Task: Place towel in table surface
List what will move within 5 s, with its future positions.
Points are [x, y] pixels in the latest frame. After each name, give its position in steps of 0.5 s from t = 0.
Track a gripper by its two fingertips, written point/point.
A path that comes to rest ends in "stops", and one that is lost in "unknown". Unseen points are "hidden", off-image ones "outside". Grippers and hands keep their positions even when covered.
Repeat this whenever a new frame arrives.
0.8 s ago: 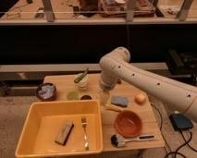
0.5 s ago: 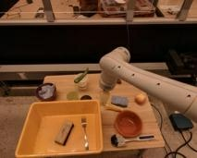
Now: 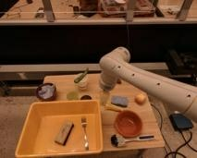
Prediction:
robot's right gripper: [104, 84]/[104, 104] [104, 84]/[104, 104] [104, 84]/[104, 104] [100, 79]/[100, 100] [81, 68]/[81, 88] [75, 66]/[75, 85] [69, 68]/[68, 86] [57, 70]/[55, 87] [56, 73]/[55, 89] [55, 75]/[54, 91] [53, 81]/[52, 90]

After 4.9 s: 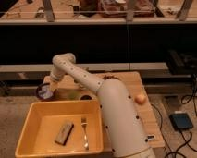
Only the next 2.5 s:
crumpled light blue towel: [46, 92] [47, 90] [49, 85] [62, 75] [65, 71] [62, 77]
robot's right gripper: [53, 80]/[52, 91] [53, 85]/[53, 86] [55, 78]/[55, 79] [68, 70]/[68, 71] [72, 65]/[71, 66] [64, 69]/[64, 72]

